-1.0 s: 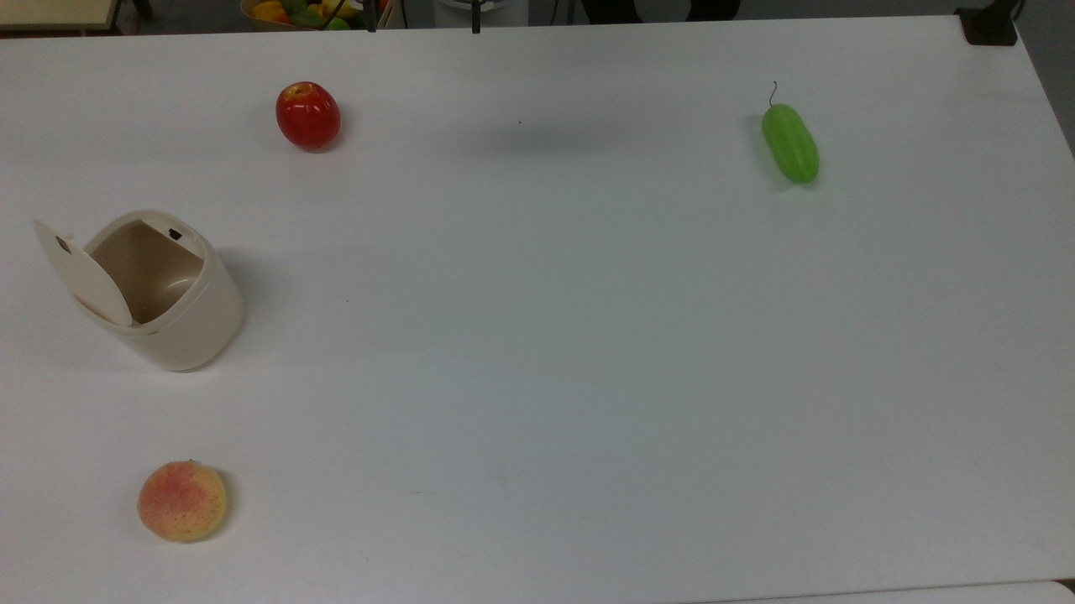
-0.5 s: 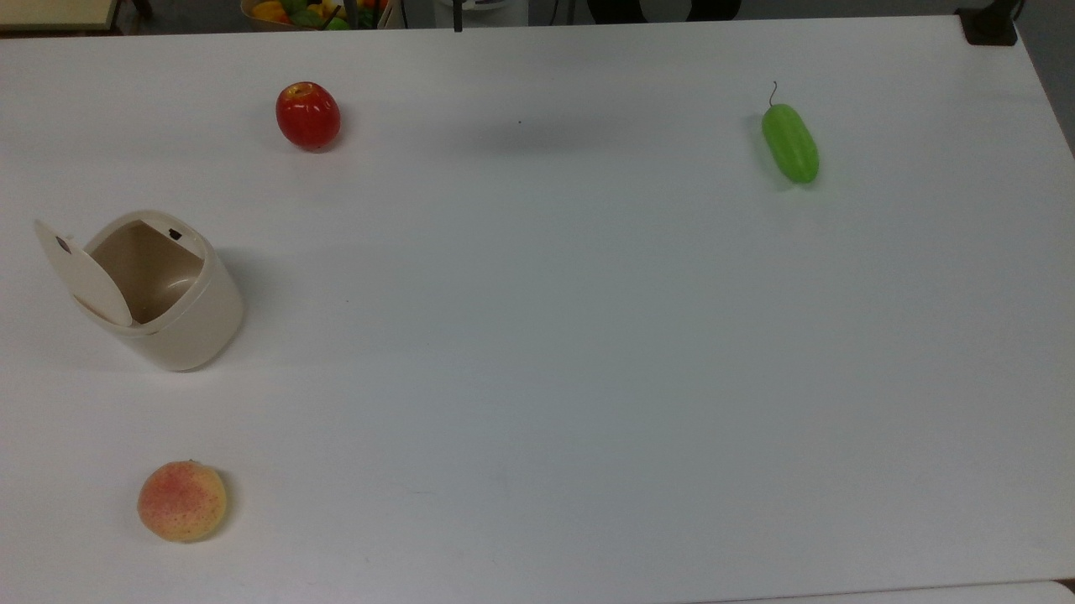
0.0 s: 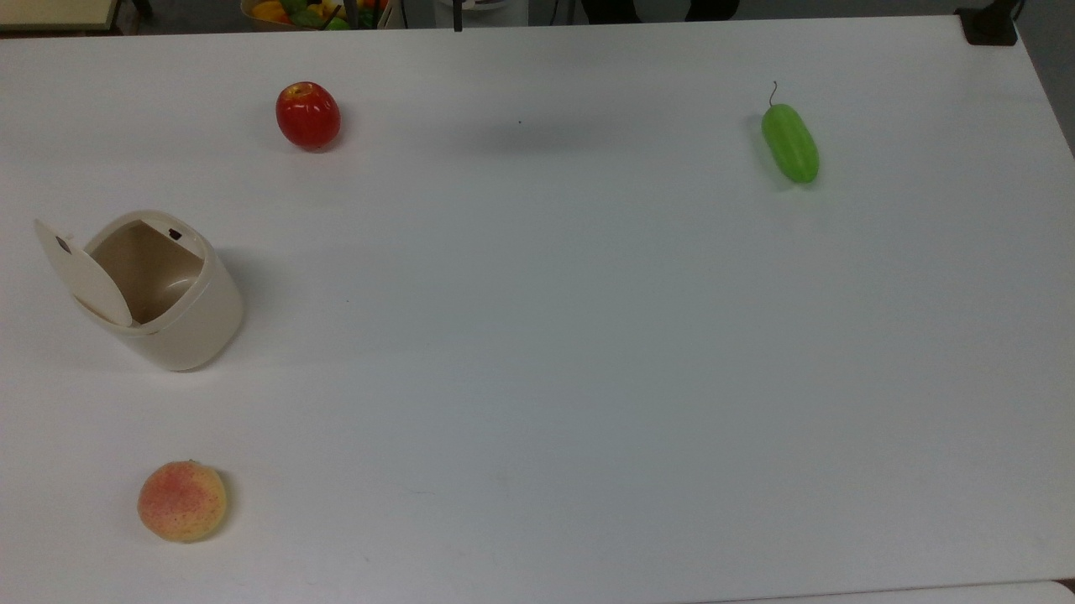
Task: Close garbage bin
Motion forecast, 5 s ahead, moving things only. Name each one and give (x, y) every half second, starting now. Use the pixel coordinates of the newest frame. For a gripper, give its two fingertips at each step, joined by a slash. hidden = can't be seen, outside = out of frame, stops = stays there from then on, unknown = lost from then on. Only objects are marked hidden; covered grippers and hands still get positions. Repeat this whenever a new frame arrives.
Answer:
beige garbage bin lid: (84, 273) (84, 273) (84, 273) (84, 273) (84, 273) (84, 273) (84, 273) (89, 273) (112, 268) (130, 267) (136, 269)
gripper: (361, 26)/(457, 29) (385, 36)/(436, 37) (403, 39)/(404, 39) (301, 47)/(302, 47) (152, 115)/(152, 116) (44, 170)/(45, 171) (31, 232)/(32, 232) (40, 251)/(41, 252) (97, 248)/(98, 248) (144, 238)/(145, 239) (158, 247)/(158, 248)

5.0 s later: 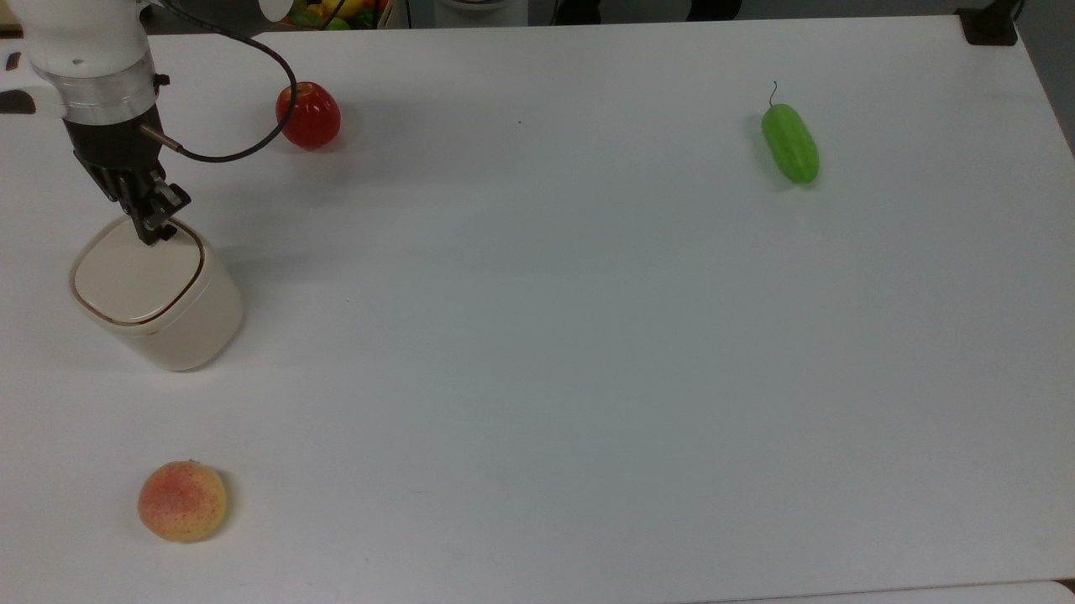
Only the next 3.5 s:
gripper: (157, 247)/(158, 247) (160, 249)/(161, 250) (160, 249)/(161, 250) (159, 249)/(160, 250) (238, 226)/(239, 226) (389, 139)/(390, 139) (442, 45)/(443, 45) (406, 24)/(461, 22)

